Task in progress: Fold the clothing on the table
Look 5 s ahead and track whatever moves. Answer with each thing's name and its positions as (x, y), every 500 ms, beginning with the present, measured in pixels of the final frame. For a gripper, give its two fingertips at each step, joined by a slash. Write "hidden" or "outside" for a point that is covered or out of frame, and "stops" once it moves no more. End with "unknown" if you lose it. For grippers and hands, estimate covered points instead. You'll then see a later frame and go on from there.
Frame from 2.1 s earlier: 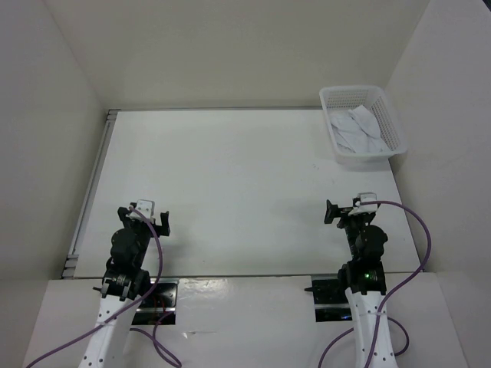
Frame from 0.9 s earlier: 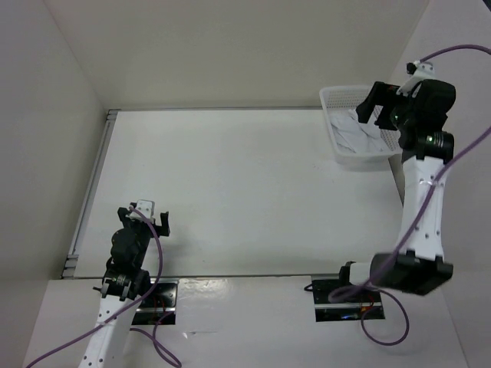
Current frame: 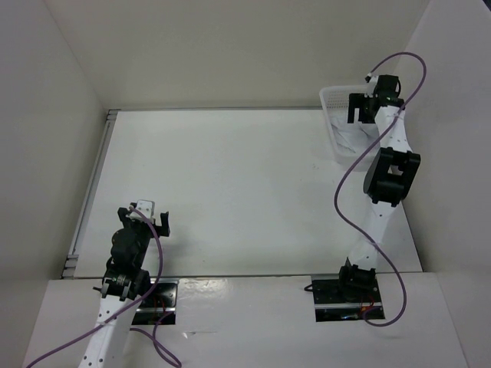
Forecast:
white cloth: (357, 131) (357, 131) (357, 133) (308, 166) (257, 202) (222, 226) (222, 226) (221, 227) (229, 207) (249, 165) (250, 166)
robot's left gripper: (141, 208)/(167, 211) (141, 208)/(167, 211) (141, 208)/(167, 211) (141, 208)/(167, 211) (134, 200)/(161, 203) (110, 121)/(142, 125) (64, 182)/(101, 175) (56, 217)/(95, 206) (64, 210)/(102, 203) (78, 187)/(113, 185) (123, 157)/(150, 158)
robot's right gripper: (350, 121)/(372, 121) (349, 128)/(370, 128) (359, 129)/(359, 129) (367, 61)/(367, 61) (296, 124)/(315, 108) (286, 169)/(301, 154) (241, 219)/(248, 198) (227, 246)/(230, 224) (232, 211)/(232, 211) (240, 180)/(252, 165) (280, 163)/(298, 146)

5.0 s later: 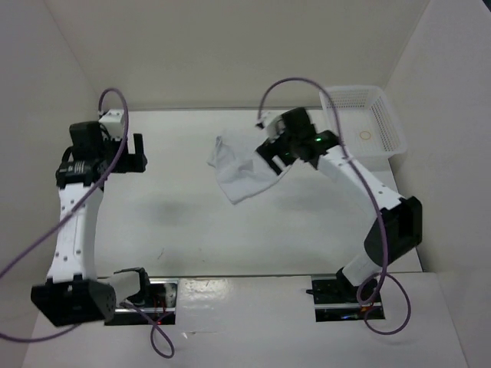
white cloth: (250, 166) (250, 166) (250, 166) (250, 166) (250, 165) (248, 163) (180, 114) (205, 168) (230, 164) (206, 177) (172, 192)
robot's left gripper: (119, 159)/(146, 160) (193, 134)/(215, 141) (208, 129)/(227, 135) (214, 131)/(226, 134) (212, 142)/(221, 144) (216, 137)/(216, 137) (168, 75)/(168, 75) (187, 116)/(187, 116) (230, 115)/(230, 115) (198, 124)/(198, 124) (149, 140)/(149, 140)
robot's right gripper: (271, 166)/(287, 148) (310, 179)/(331, 165) (318, 179)/(340, 167) (321, 179)/(343, 169) (319, 179)/(341, 169) (318, 181)/(339, 171) (307, 174)/(325, 164) (308, 175)/(326, 164) (316, 177)/(336, 166) stops

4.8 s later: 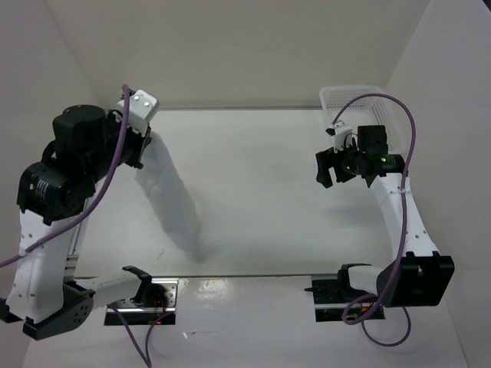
white cloth: (169, 193) (177, 189) (196, 189) (214, 189) (219, 189) stops
robot's left gripper: (151, 137)/(151, 137) (182, 131)/(182, 131) (226, 134)/(227, 135) (231, 116)/(252, 124) (152, 146)/(178, 149) (136, 184)/(162, 187) (121, 181)/(149, 181) stops
robot's right gripper: (318, 178)/(338, 169) (318, 181)/(339, 171) (319, 183)/(340, 174) (318, 182)/(338, 173) (271, 178)/(286, 164) (213, 192)/(226, 176) (201, 184)/(211, 174) (204, 177)/(210, 171) (206, 178)/(212, 173) (205, 178)/(209, 173) (207, 177)/(207, 177)

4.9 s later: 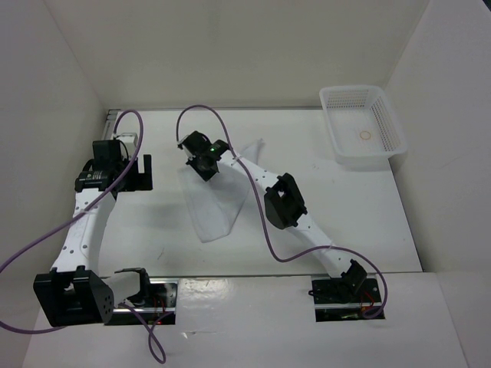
white cloth: (219, 189) (217, 189) (236, 195) (253, 199) (262, 198) (262, 197) (260, 189) (223, 196) (221, 201) (218, 207) (216, 211)
robot's left gripper: (123, 183)/(150, 183) (124, 183)/(151, 182) (125, 183)/(152, 183) (127, 183)/(153, 183) (129, 183)/(155, 184) (125, 183)/(152, 184) (124, 184)/(151, 184) (123, 184)/(151, 184) (123, 183)/(151, 183) (154, 175)/(178, 179) (177, 162)/(193, 164)
robot's right gripper: (207, 177)/(207, 177) (214, 154)/(214, 154) (272, 174)/(272, 174) (298, 197)/(310, 187) (278, 177)/(297, 163) (260, 181)/(279, 173) (256, 170)/(275, 162) (211, 180)/(226, 165) (200, 204)/(209, 185) (252, 167)/(269, 150) (264, 178)/(276, 171)

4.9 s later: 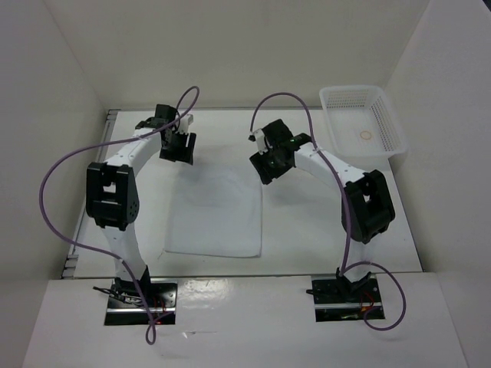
white cloth: (216, 211) (216, 211) (216, 211) (216, 211) (216, 211) (216, 211) (216, 211) (216, 211) (216, 210) (229, 199) (236, 185)
robot's left gripper: (176, 161)/(192, 163) (173, 169)/(185, 169) (178, 167)/(183, 167) (181, 166)/(183, 167) (181, 167)/(185, 167) (185, 167)/(185, 167) (185, 167)/(185, 167) (185, 168)/(185, 168) (185, 168)/(185, 168) (190, 163)/(190, 163) (201, 144)/(201, 144)
robot's right gripper: (264, 182)/(276, 174) (266, 172)/(278, 167) (264, 171)/(276, 165) (262, 172)/(273, 167) (260, 172)/(271, 167) (258, 171)/(269, 167) (253, 171)/(262, 167) (252, 171)/(260, 168) (253, 169)/(254, 168) (261, 160)/(261, 160) (271, 142)/(271, 142)

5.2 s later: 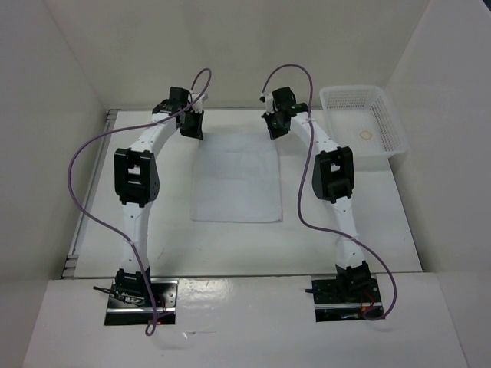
white cloth: (236, 178) (238, 171) (235, 177) (234, 189) (230, 196) stops
robot's left gripper: (202, 138)/(202, 138) (198, 130)/(198, 130) (193, 148)/(193, 148) (188, 164)/(188, 164) (176, 177)/(184, 181) (167, 187)/(176, 191) (153, 185)/(168, 189) (158, 185)/(169, 190) (167, 194)/(176, 201) (181, 197)/(187, 203) (181, 196)/(184, 200)
robot's right gripper: (272, 138)/(272, 138) (276, 129)/(276, 129) (283, 148)/(283, 148) (281, 161)/(281, 161) (280, 195)/(288, 184) (269, 203)/(276, 192) (255, 199)/(262, 190) (258, 194)/(265, 186) stops

